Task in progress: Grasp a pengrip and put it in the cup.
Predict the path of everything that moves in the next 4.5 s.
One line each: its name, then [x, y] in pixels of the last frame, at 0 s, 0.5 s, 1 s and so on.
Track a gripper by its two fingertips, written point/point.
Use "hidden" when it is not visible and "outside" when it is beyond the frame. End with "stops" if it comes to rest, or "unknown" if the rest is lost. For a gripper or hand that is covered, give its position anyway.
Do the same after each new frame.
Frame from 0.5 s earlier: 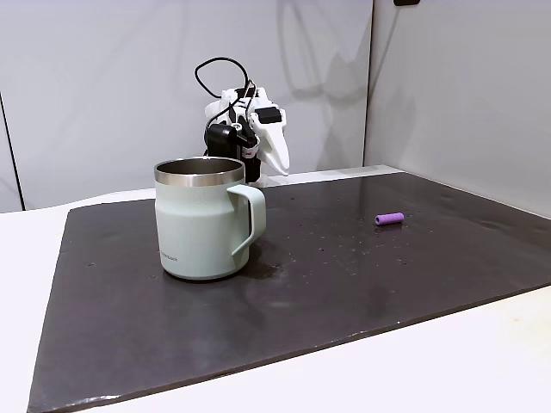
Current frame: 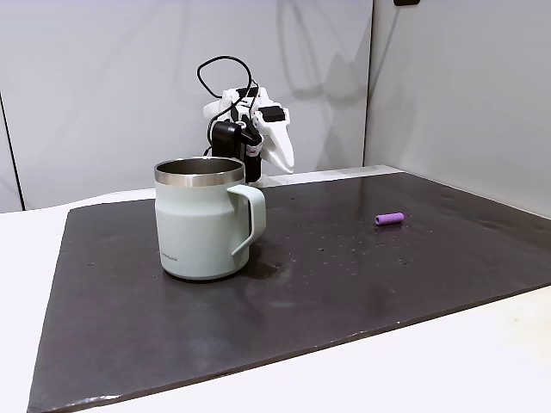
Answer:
purple pen grip: [389, 219] [389, 219] [389, 219] [389, 219] [389, 219] [389, 219] [390, 219] [395, 176] [369, 102] [251, 101]
white robot gripper: [291, 168]/[290, 173] [313, 146]/[311, 150] [335, 123]/[332, 127] [367, 142]/[354, 144] [388, 194]/[369, 190] [399, 229]/[378, 217] [397, 227]/[385, 219] [399, 180]/[390, 176] [373, 104]/[367, 102] [251, 103]/[251, 101]

